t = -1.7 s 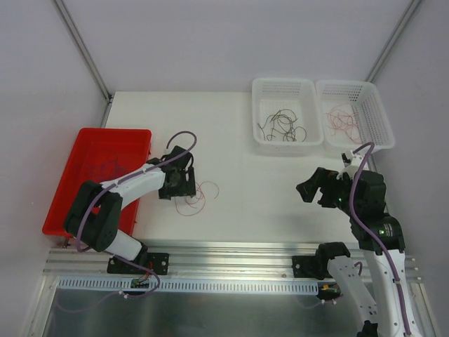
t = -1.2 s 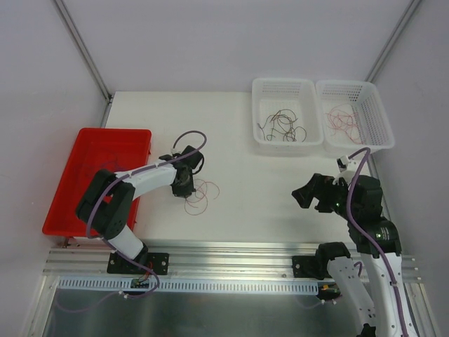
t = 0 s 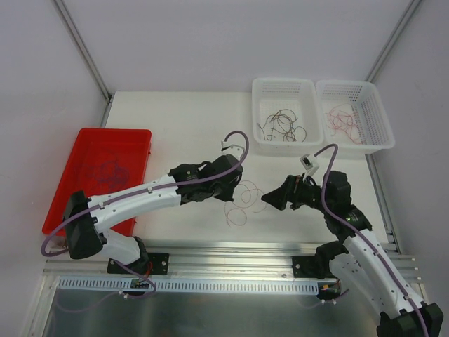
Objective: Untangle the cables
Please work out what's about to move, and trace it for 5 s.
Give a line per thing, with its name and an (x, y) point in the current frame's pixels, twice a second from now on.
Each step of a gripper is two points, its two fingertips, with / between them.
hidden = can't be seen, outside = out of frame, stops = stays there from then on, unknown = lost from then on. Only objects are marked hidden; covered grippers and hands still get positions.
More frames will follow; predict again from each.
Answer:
thin red cable: (243, 201) (249, 207) (250, 207) (259, 200) (281, 181) (325, 153) (342, 144) stops
robot's left gripper: (232, 192)/(232, 192) (242, 193)/(242, 193) (244, 194)/(244, 194) (241, 190)/(244, 192) (211, 166)/(237, 180) (159, 157)/(188, 161) (155, 169)/(182, 174) stops
robot's right gripper: (262, 197)/(274, 194) (253, 205)/(263, 197) (255, 201)/(258, 199) (262, 196)/(262, 196) (301, 156)/(301, 156) (362, 113)/(362, 113) (378, 89)/(378, 90) (346, 105)/(362, 109) (347, 143)/(359, 153) (352, 159)/(360, 168) (353, 150)/(365, 156)

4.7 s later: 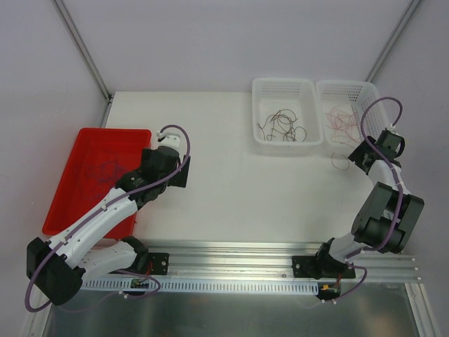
thin red cable: (343, 143) (343, 143) (343, 143) (343, 143) (343, 143) (343, 143) (343, 143) (343, 143) (344, 139) (349, 127) (348, 127)
robot's right gripper: (352, 157)/(363, 165) (352, 151)/(363, 155) (349, 154)/(356, 156) (353, 154)/(359, 159) (364, 153)/(364, 162) (361, 155)/(358, 164) (362, 151)/(359, 159) (357, 152)/(357, 154) (361, 149)/(361, 149) (385, 111)/(385, 111) (385, 85)/(385, 85)

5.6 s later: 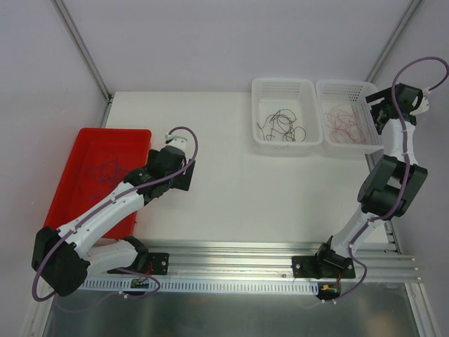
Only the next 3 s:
robot's left gripper: (159, 172)/(184, 178) (154, 168)/(180, 173) (141, 168)/(169, 170) (105, 186)/(132, 185) (103, 203)/(128, 201) (101, 207)/(125, 204) (100, 209)/(124, 206)
robot's right gripper: (369, 101)/(377, 122) (390, 98)/(404, 122) (383, 147)/(410, 167) (367, 200)/(398, 211) (363, 218)/(395, 228) (357, 217)/(389, 226) (356, 217)/(388, 226)

